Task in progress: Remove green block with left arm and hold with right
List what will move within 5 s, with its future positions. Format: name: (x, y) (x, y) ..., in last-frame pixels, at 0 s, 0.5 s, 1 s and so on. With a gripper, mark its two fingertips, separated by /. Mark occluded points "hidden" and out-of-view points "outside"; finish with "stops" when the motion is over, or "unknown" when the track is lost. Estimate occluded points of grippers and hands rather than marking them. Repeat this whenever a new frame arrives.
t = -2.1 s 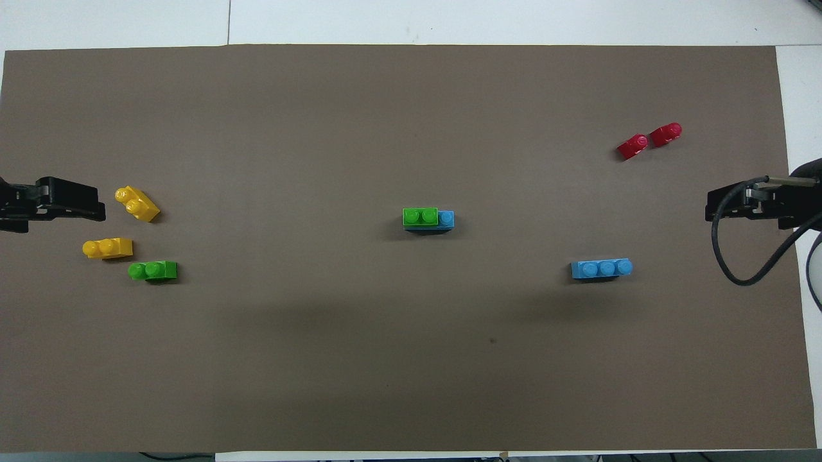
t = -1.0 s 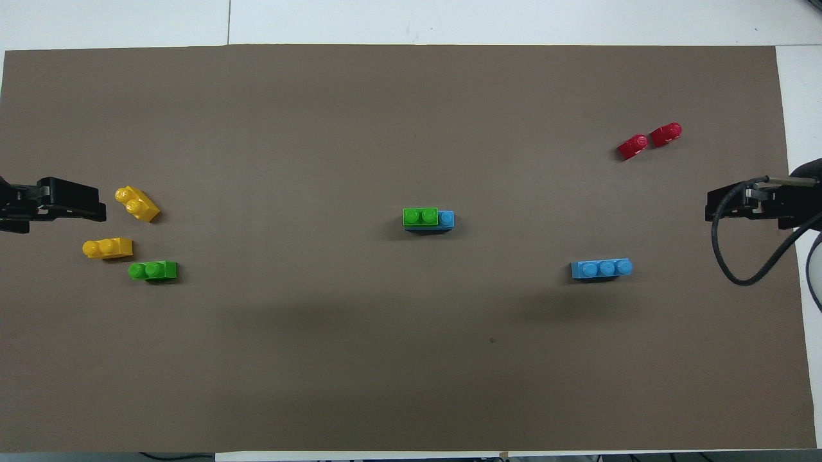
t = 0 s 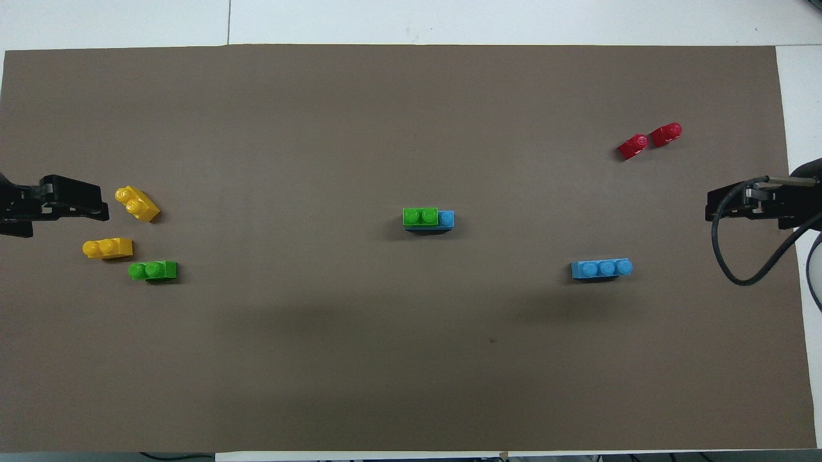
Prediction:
robot's left gripper: (123, 196)/(57, 232) (164, 167)/(142, 236) (157, 161)/(152, 234) (236, 182)/(237, 252) (333, 200)/(338, 261) (386, 204)/(396, 257) (400, 194)/(410, 244) (404, 189)/(413, 237) (405, 189)/(414, 236) (407, 193)/(416, 239) (407, 196)/(416, 241)
robot's right gripper: (779, 221)/(711, 213) (779, 221)/(711, 213) (779, 221)/(711, 213) (779, 221)/(711, 213) (779, 221)/(711, 213) (779, 221)/(711, 213) (779, 221)/(711, 213) (780, 221)/(711, 213) (784, 223)/(715, 215) (774, 231)/(710, 214) (666, 249)/(632, 203)

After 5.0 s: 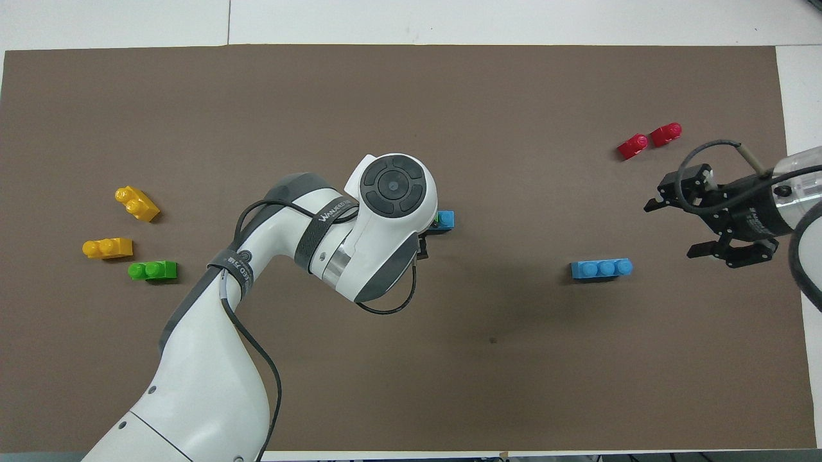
robot's left gripper: (408, 195)/(417, 241) (407, 201)/(416, 246) (406, 200)/(415, 245) (404, 196)/(414, 241) (404, 195)/(415, 240) (404, 194)/(415, 239) (402, 191)/(414, 235) (406, 212)/(411, 233) (404, 211)/(407, 229) (397, 207)/(400, 225) (370, 197)/(374, 216)
robot's right gripper: (675, 250)/(639, 205) (554, 238)/(543, 185) (494, 235)/(492, 187) (469, 244)/(466, 199) (451, 241)/(452, 197) (438, 242)/(440, 201) (425, 235)/(425, 219) (425, 233)/(425, 217) (424, 229)/(423, 213) (416, 227)/(415, 210) (423, 234)/(422, 218)

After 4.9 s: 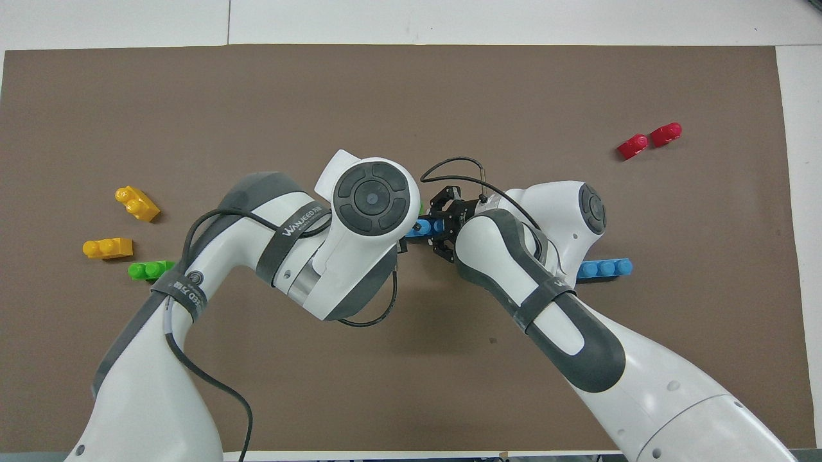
green block: hidden (325, 189) (255, 196) (204, 213) (199, 217) (204, 216) (203, 211) stops
blue block: (421, 227) (441, 225) (519, 201) (583, 196) (599, 201) stops
robot's left gripper: (378, 198)/(383, 217) (317, 182)/(319, 202) (236, 182)/(232, 200) (195, 201)/(185, 217) (203, 202)/(194, 217) (205, 201)/(195, 215) (207, 189)/(180, 225) (162, 165)/(122, 201) (122, 158)/(60, 181) (81, 199)/(5, 213) (61, 215)/outside
robot's right gripper: (423, 234)/(422, 218) (431, 234)/(429, 218) (521, 201)/(517, 183) (593, 198)/(588, 181) (597, 209)/(593, 193) (603, 214)/(596, 185) (650, 206)/(629, 150) (721, 218)/(664, 190) (763, 218)/(693, 209) stops

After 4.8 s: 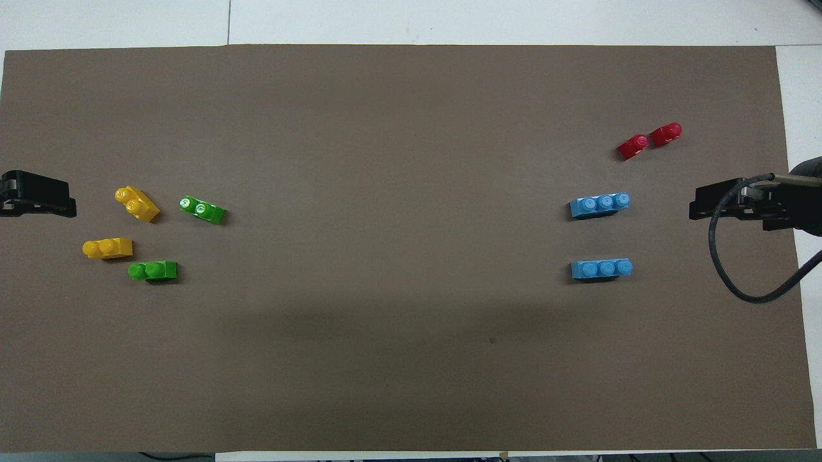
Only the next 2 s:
robot's left gripper: (67, 207)/outside (65, 227)/outside (76, 201)/outside (86, 198)/(11, 210) (83, 195)/(8, 205)

